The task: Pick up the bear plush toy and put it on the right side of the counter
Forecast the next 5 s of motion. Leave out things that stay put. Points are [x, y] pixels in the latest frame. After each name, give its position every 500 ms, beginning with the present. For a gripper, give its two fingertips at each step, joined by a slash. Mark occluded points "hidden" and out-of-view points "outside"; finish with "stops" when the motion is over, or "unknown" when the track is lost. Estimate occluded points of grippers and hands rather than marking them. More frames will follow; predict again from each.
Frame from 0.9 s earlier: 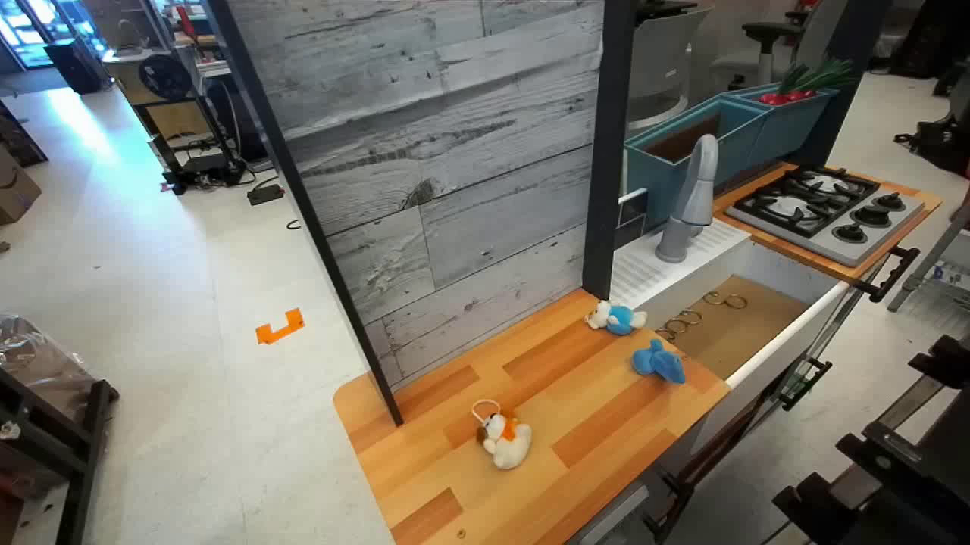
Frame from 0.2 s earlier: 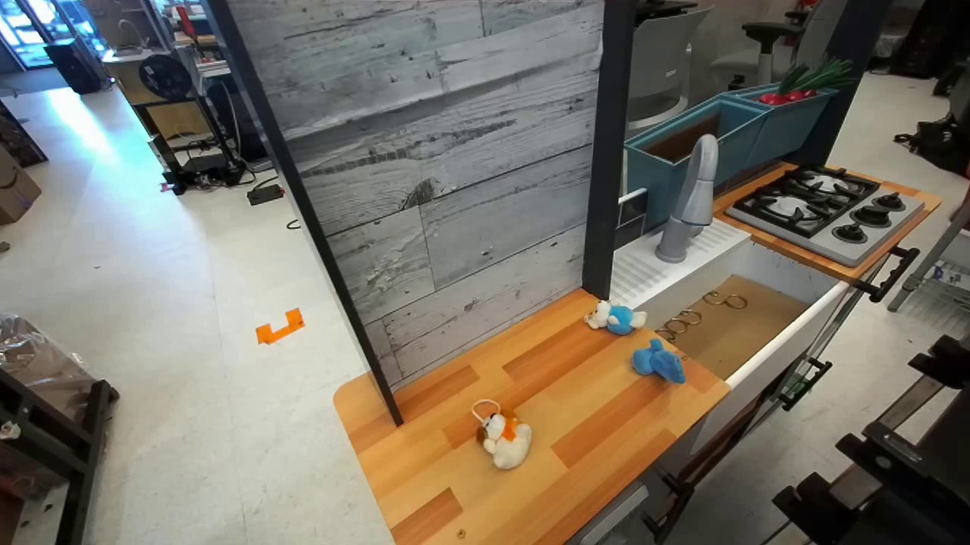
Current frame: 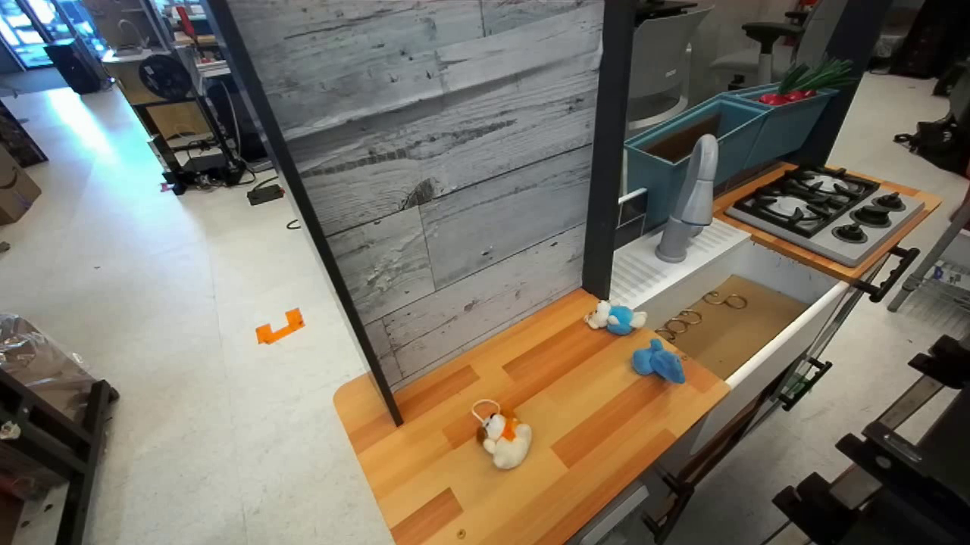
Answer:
white and brown plush toy: [506, 438] [506, 438] [506, 438] [506, 438] [506, 438] [506, 438] [506, 438] [506, 438] [505, 438] [531, 422] [587, 364]
gripper: outside outside [912, 45]/[769, 110] [717, 236]/[620, 279] [617, 346]/[542, 392] [577, 383]/[514, 432] [556, 393]/[500, 443] [532, 420]/[494, 460] [513, 446]/[501, 460] [534, 432]/[525, 445] [598, 370]/[589, 382]

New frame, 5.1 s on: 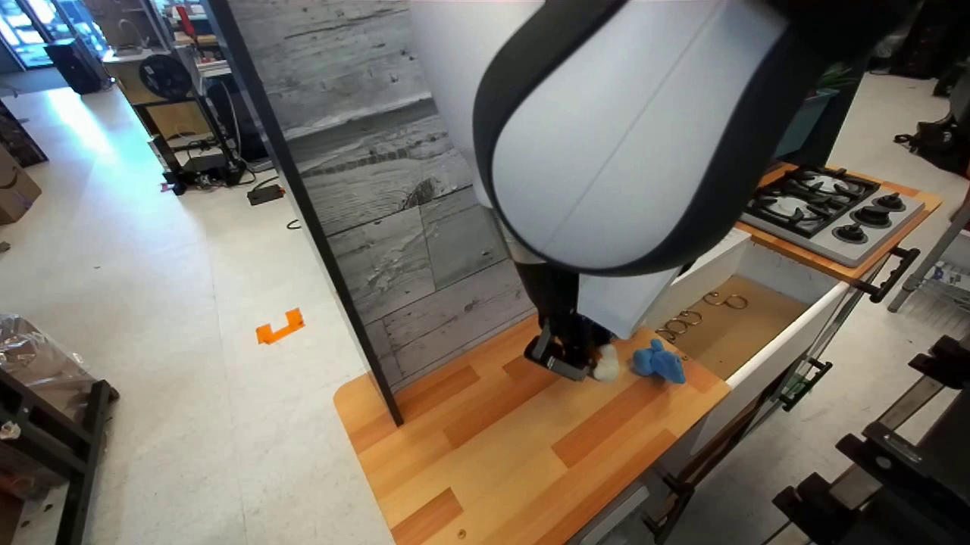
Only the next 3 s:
white and brown plush toy: [594, 354] [617, 323] [624, 354] [606, 360] [600, 366] stops
gripper: [602, 361]/[594, 373] [623, 327]/[616, 339] [632, 358]/[625, 369] [612, 356]/[602, 373] [597, 336]/[569, 385] [589, 330]/[551, 398] [640, 332]/[586, 399]

